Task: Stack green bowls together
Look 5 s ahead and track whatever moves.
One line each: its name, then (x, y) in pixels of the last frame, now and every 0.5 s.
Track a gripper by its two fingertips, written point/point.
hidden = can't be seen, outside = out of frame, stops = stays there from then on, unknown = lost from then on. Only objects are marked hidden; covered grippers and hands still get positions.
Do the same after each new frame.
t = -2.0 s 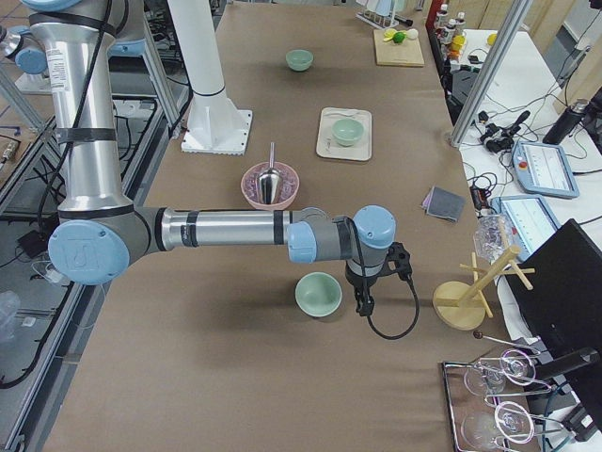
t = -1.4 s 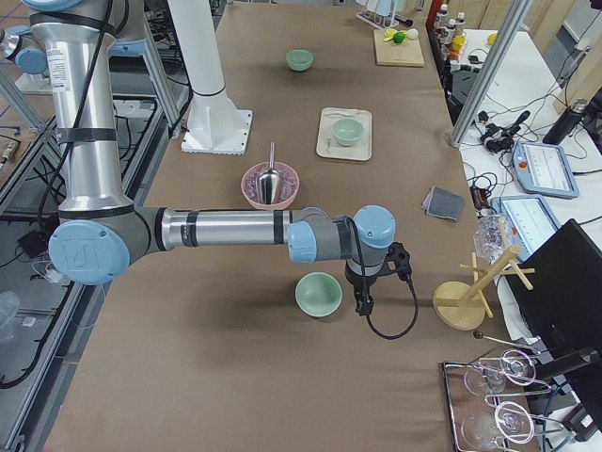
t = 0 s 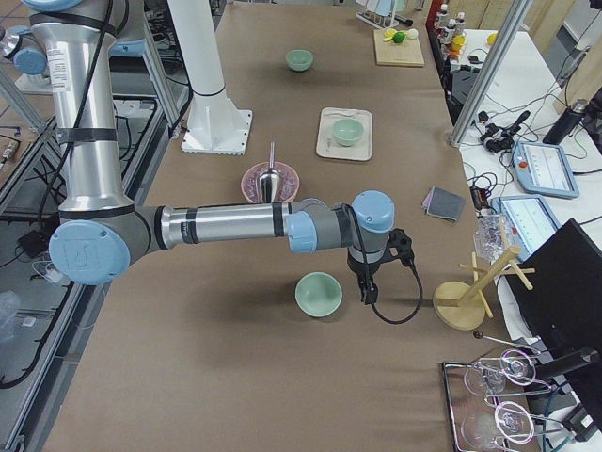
green bowl: (318, 294) (318, 294) (318, 294) (318, 294) (323, 289) (327, 284) hidden hidden (367, 133) (363, 129) (358, 123)
right gripper: (370, 304)/(367, 299) (360, 317)/(358, 311) (351, 327)/(348, 321) (340, 330)/(337, 324) (336, 324)/(334, 317) (343, 292)/(341, 286) (355, 235)/(354, 230) (367, 178)/(366, 174) (364, 154)/(364, 150) (358, 144)/(358, 140) (353, 137)/(353, 134)
left gripper: outside outside (343, 18)/(343, 16) (344, 20)/(344, 17) (343, 23)/(343, 20) (336, 30)/(336, 27) (323, 40)/(323, 36) (309, 49)/(309, 46) (303, 55)/(303, 51) (303, 58)/(303, 55) (305, 61)/(305, 58)

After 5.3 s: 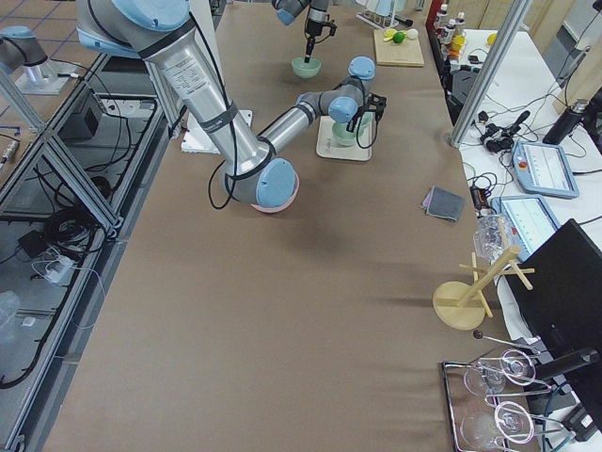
green bowl: (306, 67) (314, 67) (325, 76) (338, 91) (351, 107) (352, 116) (349, 123) stops
right gripper: (350, 133)/(350, 130) (346, 136)/(346, 132) (349, 156)/(349, 151) (357, 188)/(357, 183) (365, 221)/(365, 215) (367, 239)/(366, 233) (365, 251)/(364, 245) (370, 263)/(368, 257) (374, 275)/(372, 269) (377, 287)/(374, 281) (370, 297)/(368, 291)
left gripper: (307, 62)/(307, 59) (314, 62)/(314, 59) (324, 71)/(324, 68) (336, 86)/(336, 83) (348, 101)/(348, 97) (351, 108)/(351, 104) (350, 112)/(350, 108) (348, 81)/(348, 77) (347, 50)/(347, 46) (345, 24)/(345, 20) outside

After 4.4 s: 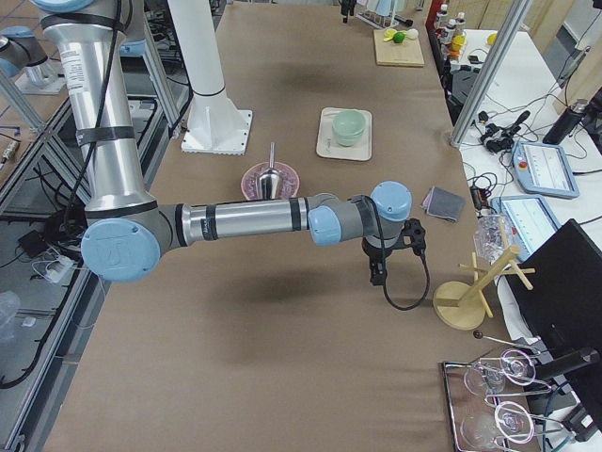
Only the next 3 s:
right gripper: (378, 285)/(375, 280) (371, 296)/(369, 290) (364, 306)/(362, 299) (360, 308)/(359, 301) (358, 306)/(356, 299) (360, 307)/(358, 300) (364, 309)/(361, 303)

